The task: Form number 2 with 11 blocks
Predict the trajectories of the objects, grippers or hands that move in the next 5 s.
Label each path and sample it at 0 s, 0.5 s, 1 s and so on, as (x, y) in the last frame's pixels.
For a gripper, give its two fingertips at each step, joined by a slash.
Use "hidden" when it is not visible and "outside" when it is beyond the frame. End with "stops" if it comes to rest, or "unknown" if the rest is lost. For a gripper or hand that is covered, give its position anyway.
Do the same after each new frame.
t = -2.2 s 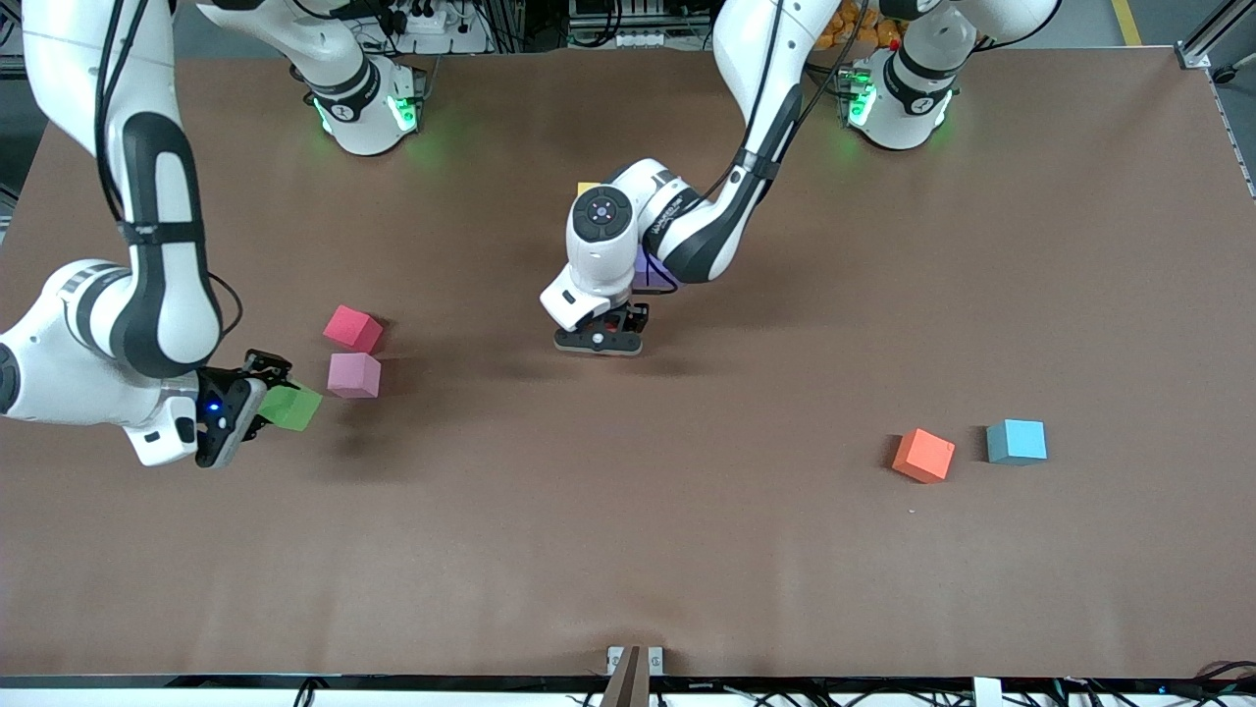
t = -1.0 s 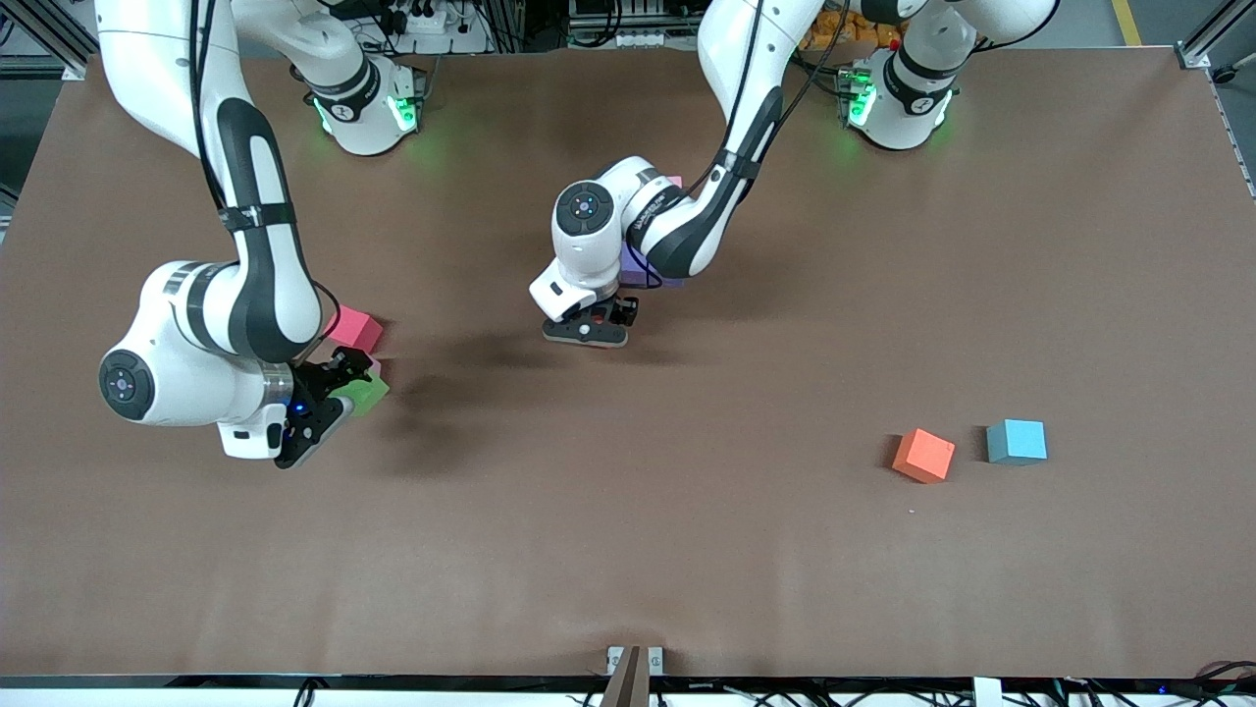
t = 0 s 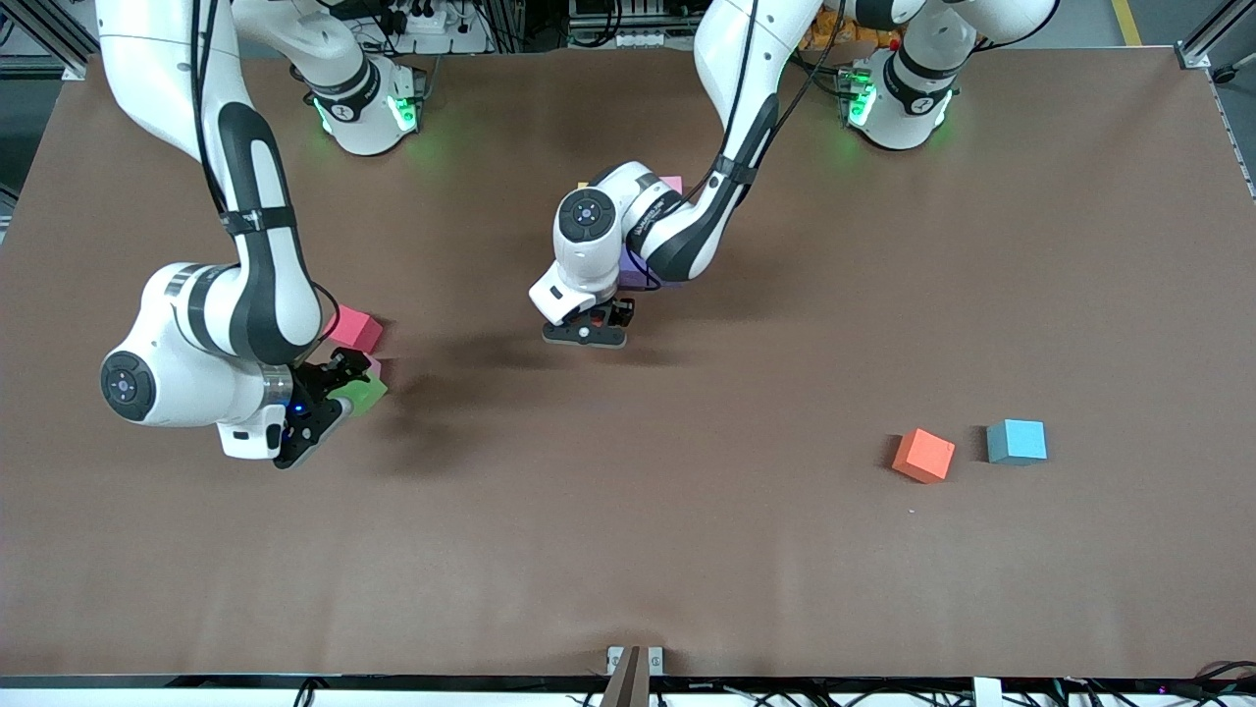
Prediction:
green block: (359, 391) (359, 391) (381, 386) (414, 379) (448, 371) hidden hidden (630, 330) stops
robot's left gripper: (573, 324)/(605, 327) (567, 323)/(611, 326) (560, 327)/(610, 329) (596, 338)/(656, 335) (727, 356)/(794, 350) (838, 350)/(909, 343) (950, 298)/(1028, 295) (1003, 277)/(1086, 279) (1015, 279)/(1099, 280) (1029, 271)/(1114, 272) (1039, 276)/(1122, 276)
robot's right gripper: (346, 399)/(367, 377) (346, 400)/(367, 378) (345, 400)/(367, 378) (355, 402)/(376, 379) (424, 393)/(443, 366) (523, 370)/(533, 337) (604, 343)/(609, 311) (628, 341)/(632, 311) stops

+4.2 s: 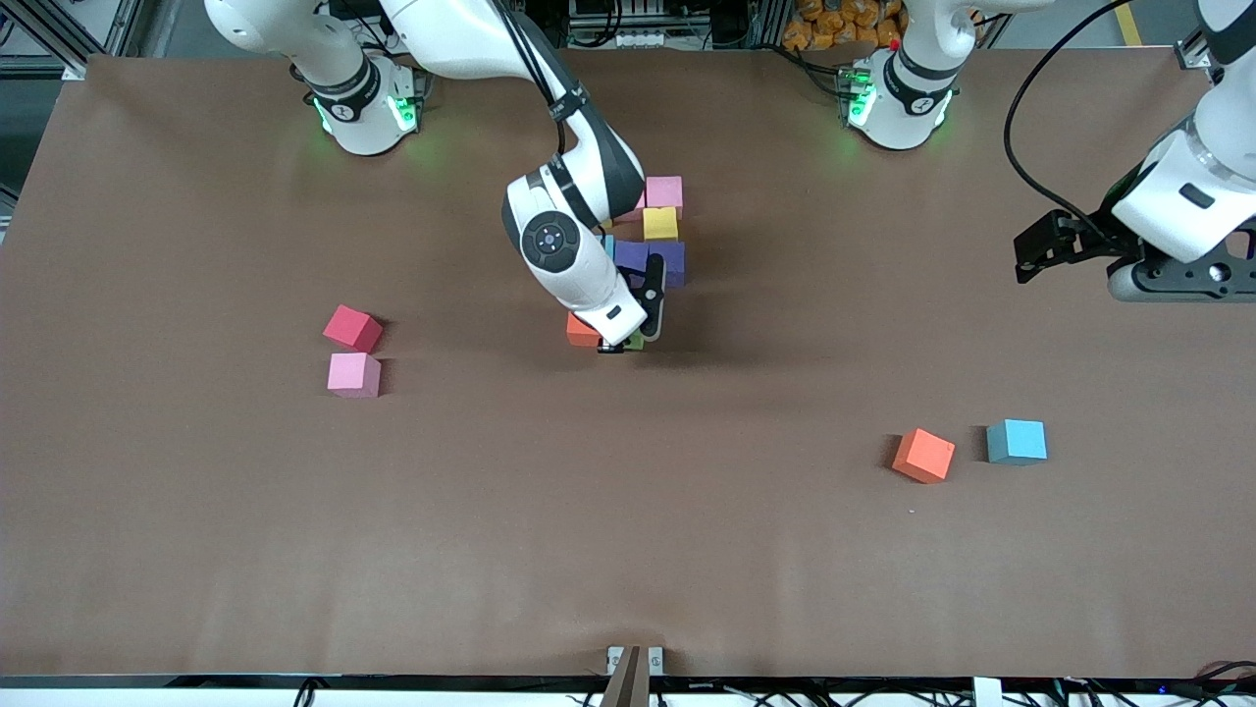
robot's left gripper: (1021, 277)/(1105, 278) (1037, 274)/(1121, 274) (1036, 276)/(1120, 276) (1024, 287)/(1106, 287) (1022, 287)/(1104, 288) (1022, 287)/(1104, 288) (1022, 287)/(1105, 288) (1022, 287)/(1104, 287) (1019, 284)/(1101, 286) (980, 310)/(1056, 319) (940, 367)/(1011, 379)
robot's right gripper: (625, 340)/(628, 311) (626, 339)/(629, 310) (628, 339)/(631, 311) (627, 340)/(630, 313) (623, 342)/(625, 315) (623, 343)/(626, 315) (621, 350)/(625, 303) (621, 347)/(626, 299) (613, 339)/(619, 289) (516, 376)/(538, 323) (329, 404)/(372, 355)

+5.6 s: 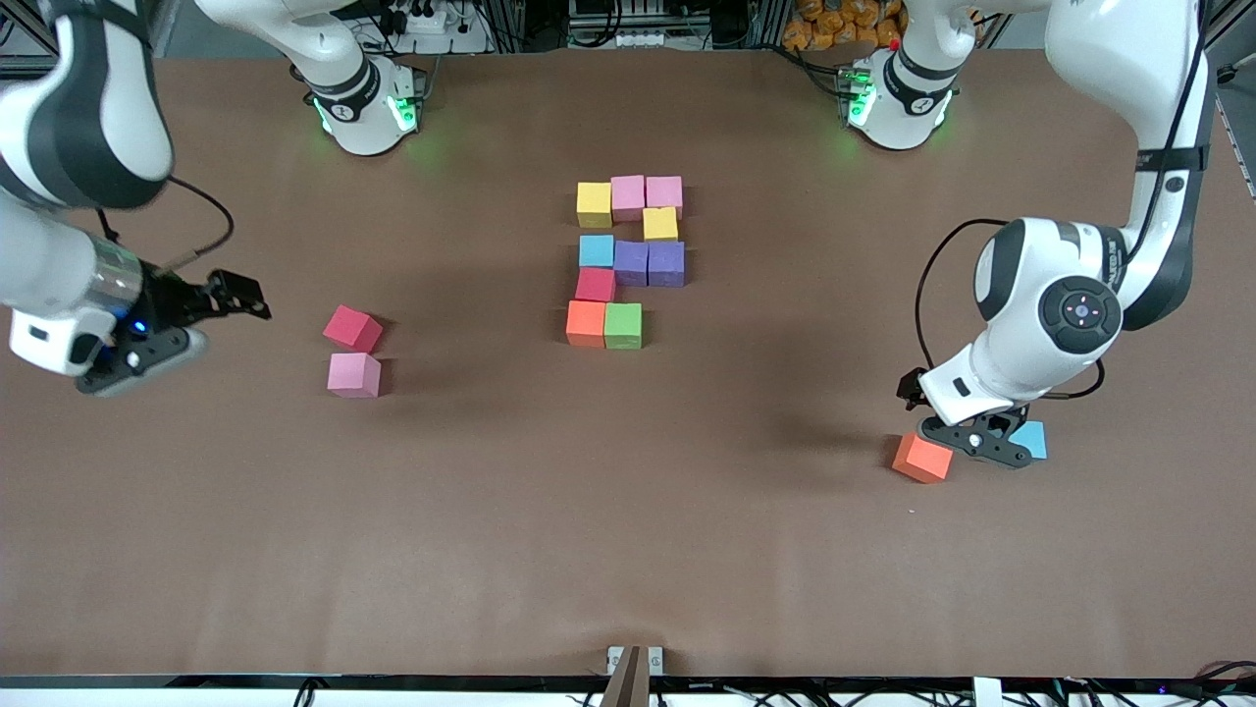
orange block: (922, 456) (922, 456) (922, 456) (922, 456) (922, 456) (922, 456) (922, 456) (920, 456) (912, 454) (880, 441) (821, 411)
robot's left gripper: (912, 407)/(974, 427) (918, 420)/(974, 445) (917, 426)/(970, 456) (911, 440)/(964, 466) (908, 453)/(962, 478) (907, 452)/(961, 478) (902, 448)/(955, 473) (898, 445)/(947, 469) (904, 450)/(937, 466) (871, 429)/(901, 451) (793, 385)/(815, 414)
robot's right gripper: (205, 342)/(266, 313) (163, 290)/(228, 273) (115, 277)/(190, 267) (94, 275)/(173, 265) (68, 265)/(147, 265) (66, 256)/(145, 256) (88, 258)/(163, 259) (100, 252)/(175, 254) (84, 245)/(160, 248) (91, 236)/(168, 238) (98, 234)/(175, 237)

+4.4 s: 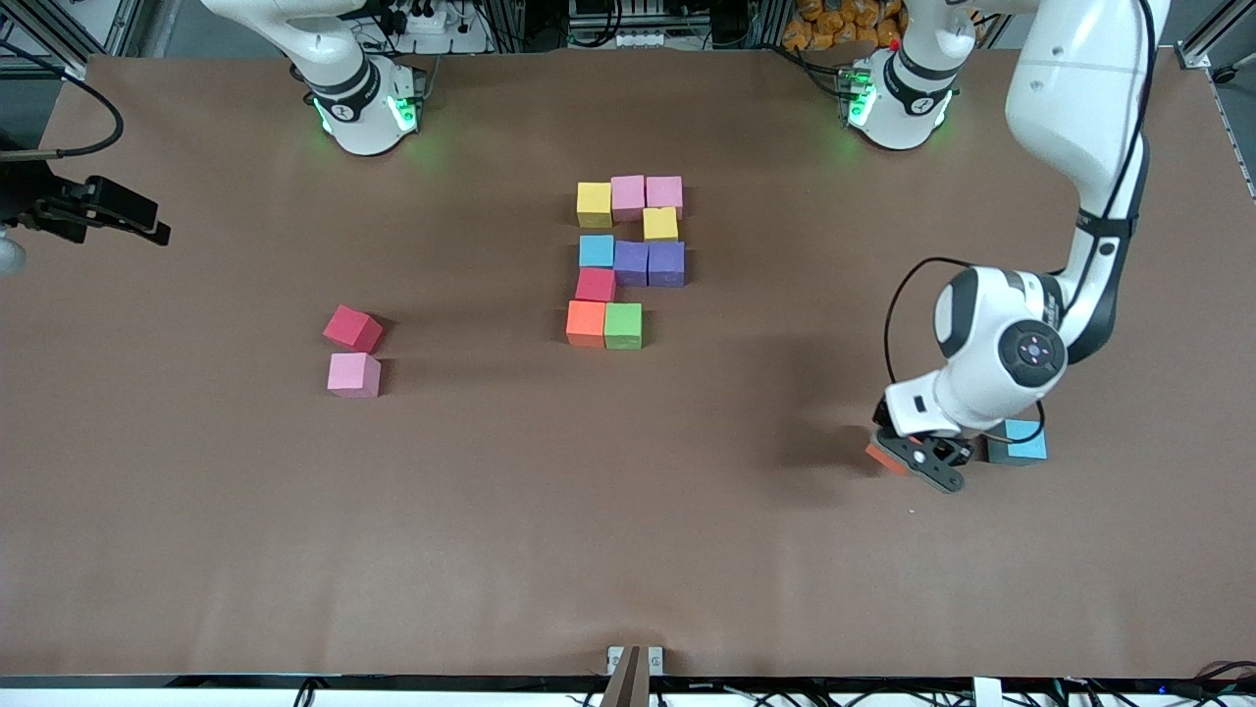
orange block: (895, 448) (835, 418) (775, 389) (718, 360) (691, 341) (683, 331) (674, 325) (669, 320) stops
robot's left gripper: (884, 437)/(915, 458) (807, 392)/(831, 419) (758, 367)/(773, 398) (712, 342)/(721, 373) (685, 325)/(690, 354) (679, 315)/(681, 344) (668, 308)/(670, 336) (663, 303)/(664, 331) (658, 300)/(660, 328) (658, 306)/(659, 333) (658, 297)/(660, 340)
robot's right gripper: (89, 236)/(166, 238) (100, 234)/(178, 238) (97, 233)/(175, 236) (107, 231)/(185, 235) (120, 229)/(198, 234) stops

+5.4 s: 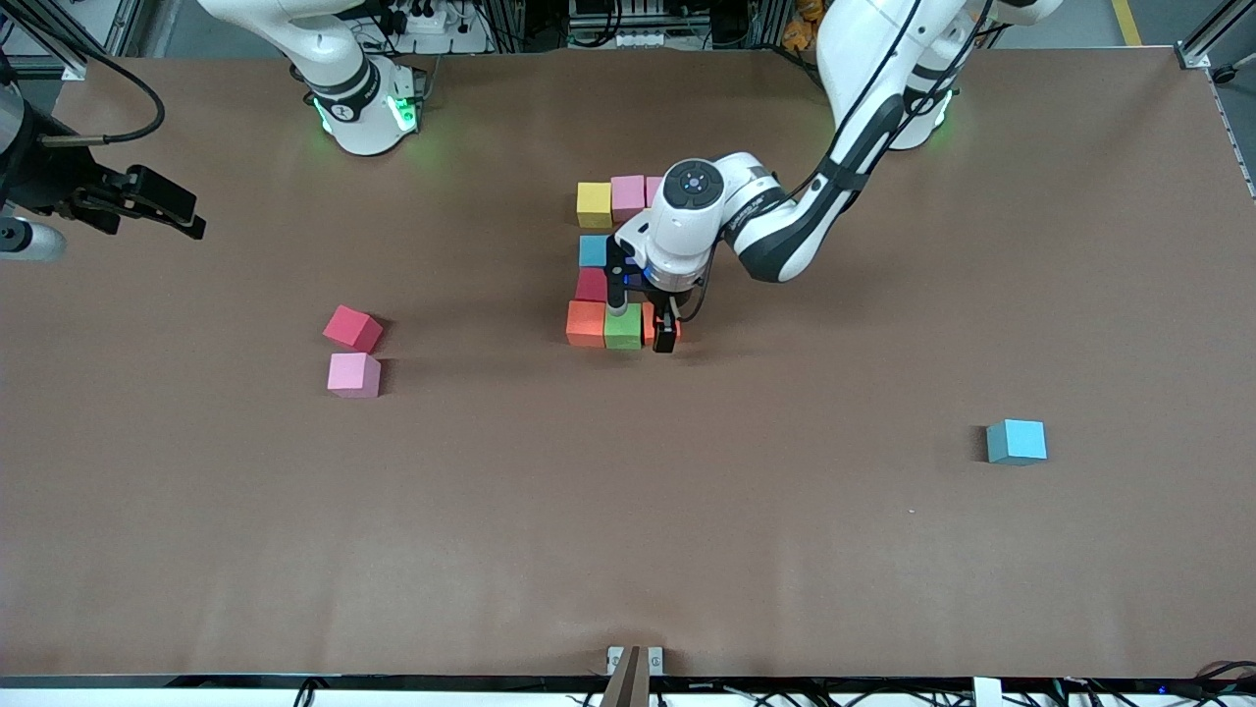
robot's left gripper: (654, 301)/(657, 347) (659, 300)/(671, 349) (734, 315)/(770, 366) (822, 330)/(881, 373) (950, 340)/(1024, 373) (1039, 312)/(1117, 331) (1088, 266)/(1173, 270) (1122, 262)/(1210, 262) (1104, 261)/(1192, 263) (1077, 258)/(1165, 266) (1068, 257)/(1156, 266)

